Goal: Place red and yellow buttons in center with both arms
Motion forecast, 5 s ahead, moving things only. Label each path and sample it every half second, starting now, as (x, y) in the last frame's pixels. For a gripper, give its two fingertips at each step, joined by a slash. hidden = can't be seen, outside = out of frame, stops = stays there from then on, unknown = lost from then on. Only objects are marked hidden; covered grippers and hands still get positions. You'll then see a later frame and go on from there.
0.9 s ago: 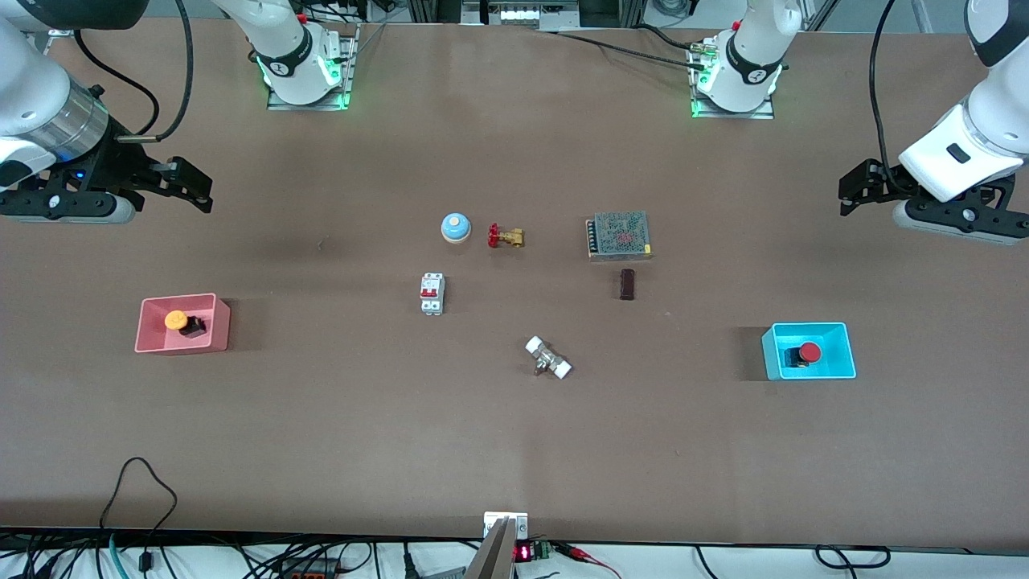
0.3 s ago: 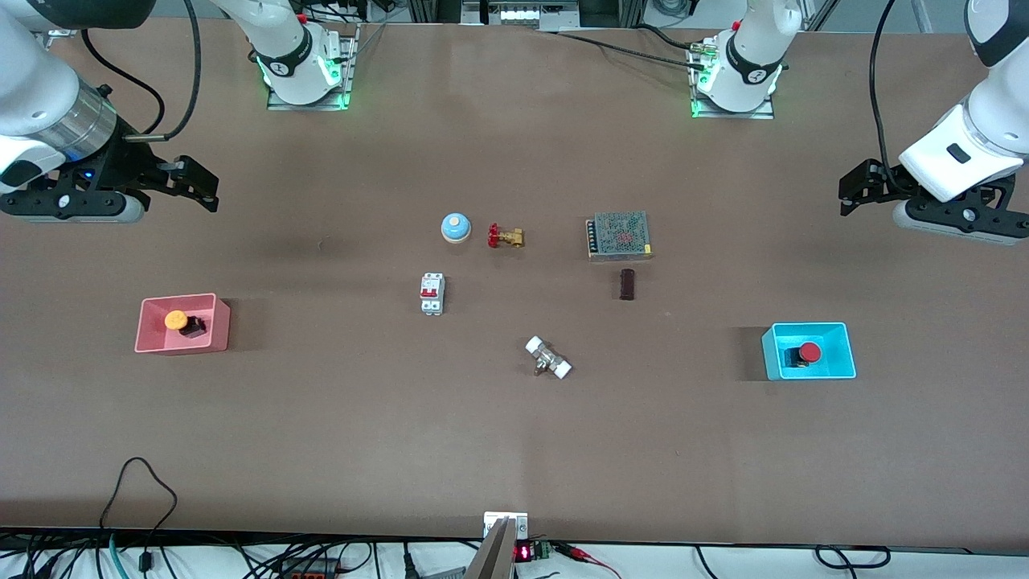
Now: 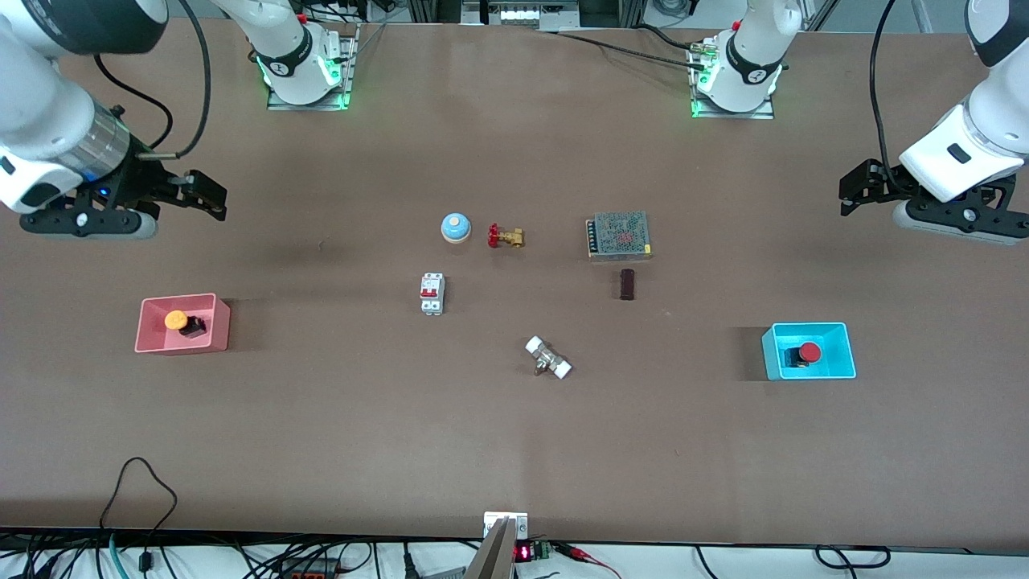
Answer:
yellow push button: (183, 323) (183, 323) (183, 323) (183, 323) (183, 323) (183, 323) (183, 323) (183, 323) (183, 323) (165, 307) (216, 283)
robot's left gripper: (844, 211)/(910, 223) (845, 212)/(911, 223) (838, 228)/(901, 239) (830, 300)/(887, 309) (811, 352)/(860, 357) (794, 354)/(839, 359) (789, 354)/(834, 358) (787, 354)/(823, 357) (796, 356)/(812, 357) (815, 356)/(832, 357) (796, 341)/(815, 342)
robot's right gripper: (160, 215)/(221, 215) (154, 238)/(213, 233) (125, 277)/(182, 273) (113, 308)/(167, 300) (124, 327)/(174, 319) (142, 326)/(189, 318) (152, 328)/(198, 319) (163, 329)/(200, 322) (176, 329)/(194, 326) (156, 317)/(174, 313) (195, 284)/(214, 279)

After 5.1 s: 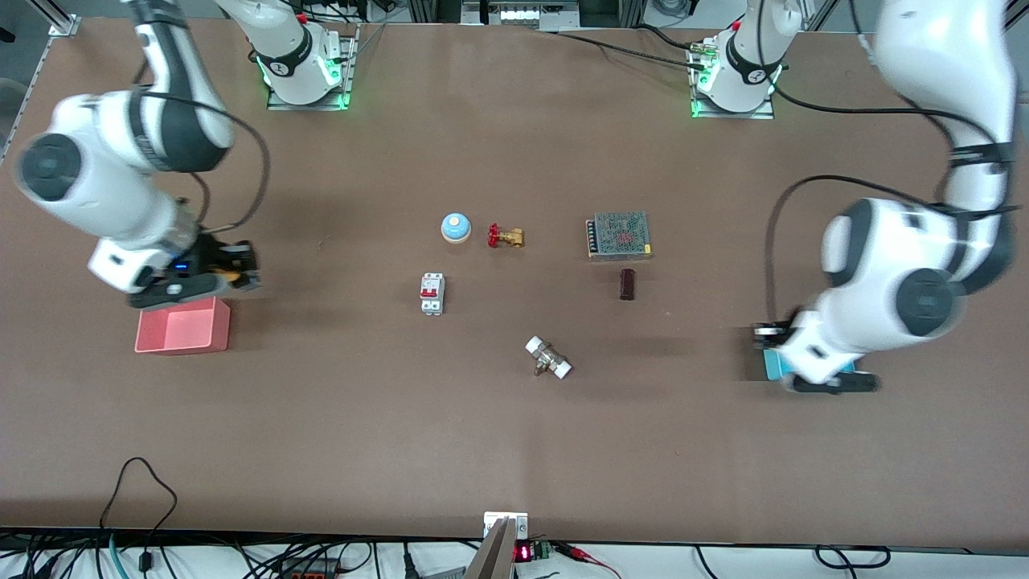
yellow push button: (240, 277) (294, 282) (322, 286) stops
red push button: (772, 338) hidden hidden hidden hidden hidden (611, 331) stops
robot's left gripper: (762, 338)/(780, 338) (656, 340)/(674, 339) (608, 334)/(624, 333) (598, 333)/(616, 332) (586, 333)/(629, 330) (600, 330)/(647, 327) (684, 312)/(741, 313) (772, 327)/(836, 326) (813, 289)/(873, 287) (822, 218)/(885, 219) (833, 228)/(897, 230)
robot's right gripper: (227, 281)/(246, 277) (290, 287)/(308, 282) (315, 291)/(331, 286) (318, 292)/(334, 287) (309, 295)/(341, 285) (259, 296)/(308, 284) (160, 243)/(222, 236) (133, 213)/(199, 208) (135, 214)/(200, 209) (139, 215)/(204, 210) (155, 216)/(217, 209)

